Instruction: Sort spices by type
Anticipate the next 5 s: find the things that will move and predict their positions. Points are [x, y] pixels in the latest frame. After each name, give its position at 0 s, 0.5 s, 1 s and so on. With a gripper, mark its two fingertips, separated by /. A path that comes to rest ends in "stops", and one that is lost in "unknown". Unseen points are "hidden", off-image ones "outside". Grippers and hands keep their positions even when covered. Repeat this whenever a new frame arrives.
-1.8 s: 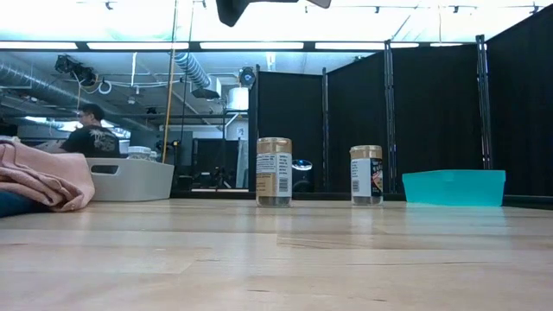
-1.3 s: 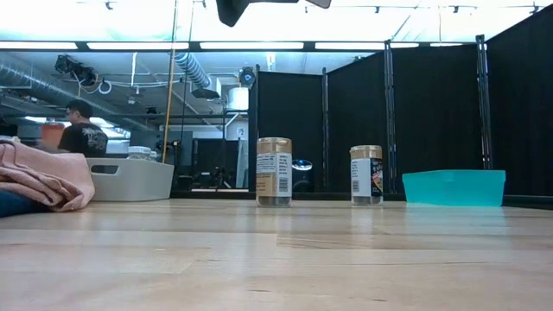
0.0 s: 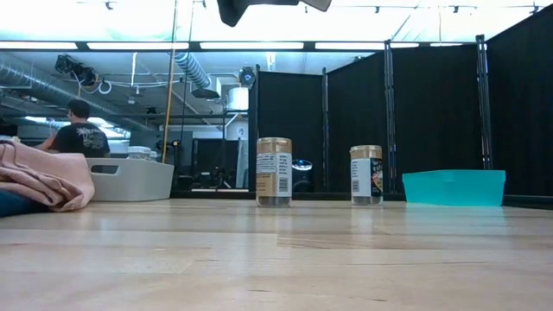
robot's left gripper: outside [287, 17]/outside [282, 25]/outside [284, 25]/outside [284, 29]/outside [284, 31]/outside [283, 32]/outside [284, 33]/[293, 0] [284, 35]/[294, 4] [284, 36]/[295, 5] [265, 73]/[284, 52]
robot's right gripper: outside outside outside outside outside outside outside outside outside outside outside/[551, 32]

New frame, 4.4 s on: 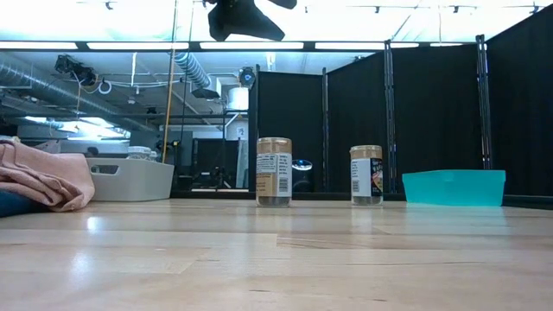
spice jar with black and white label: [366, 175] [366, 175] [366, 175] [366, 175] [366, 175] [368, 175] [371, 175] [386, 160] [401, 144] [415, 143] [424, 157]
robot's left gripper: [284, 36]/[294, 5] [268, 65]/[287, 42] [261, 88]/[277, 66] [251, 94]/[264, 75] [248, 104]/[261, 86] [246, 107]/[260, 89] [246, 107]/[260, 91] [245, 109]/[259, 94] [243, 112]/[258, 99] [241, 114]/[253, 104] [238, 116]/[250, 107]
robot's right gripper: outside outside [410, 70]/[424, 65] [356, 112]/[375, 113] [349, 147]/[365, 145] [355, 160]/[371, 160] [366, 162]/[380, 161] [370, 155]/[380, 156] [392, 128]/[405, 129] [411, 130]/[429, 130] [418, 143]/[437, 140]

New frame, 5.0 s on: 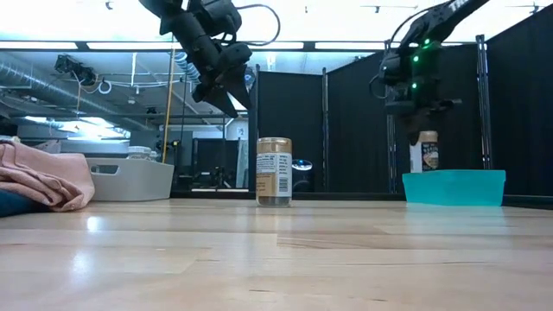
spice jar with black and white label: [424, 157] [420, 172] [421, 178] stops
spice jar with tan and white label: [274, 173] [274, 173] [274, 173] [274, 173] [274, 173] [274, 173] [274, 173] [274, 173] [274, 173] [274, 173] [285, 168]
robot's left gripper: [238, 116]/[250, 107] [238, 116]/[250, 107] [238, 116]/[251, 107] [239, 116]/[251, 106] [227, 122]/[239, 114] [221, 125]/[233, 118] [218, 127]/[229, 120] [220, 126]/[231, 119] stops
robot's right gripper: [418, 143]/[437, 140] [414, 159]/[433, 156] [413, 159]/[434, 156] [378, 107]/[396, 111] [307, 65]/[315, 76] [276, 70]/[284, 79] [253, 110]/[262, 117] [261, 127]/[271, 133] [265, 140]/[274, 145] [259, 140]/[269, 144] [257, 160]/[269, 161]

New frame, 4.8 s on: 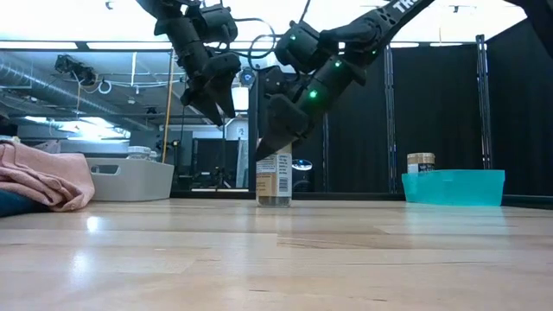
spice jar with tan and white label: [274, 173] [302, 162] [329, 150] [357, 139] [404, 140] [451, 142] [446, 166] [447, 174] [442, 176] stops
robot's left gripper: [222, 125]/[234, 117] [222, 125]/[234, 117] [222, 125]/[234, 117] [222, 125]/[234, 117] [228, 122]/[241, 114] [229, 121]/[242, 113] [229, 121]/[243, 113] [229, 121]/[243, 112] [237, 117]/[250, 106] [271, 82]/[277, 59] [256, 9]/outside
robot's right gripper: [256, 157]/[267, 159] [262, 163]/[273, 163] [266, 141]/[281, 148] [335, 131]/[351, 137] [413, 114]/[435, 116] [436, 132]/[463, 130] [434, 156]/[461, 155] [433, 169]/[465, 167] [407, 139]/[435, 140] [395, 79]/[418, 87] [416, 21]/[428, 39]

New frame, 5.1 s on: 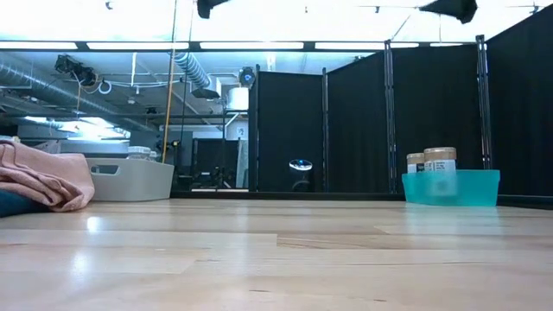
robot's left gripper: outside outside outside outside [191, 2]/outside [169, 58]/[159, 27] [167, 51]/[163, 22] [159, 54]/[160, 29] [146, 56]/[141, 27] [145, 59]/[134, 29] [143, 58]/[127, 26]
robot's right gripper: outside/[421, 18] outside outside/[454, 28] [447, 0]/[432, 38] [436, 25]/[423, 62] [431, 38]/[421, 74] [436, 31]/[421, 69] [432, 41]/[420, 75] [428, 53]/[420, 86] [436, 70]/[422, 98] [436, 69]/[422, 98]

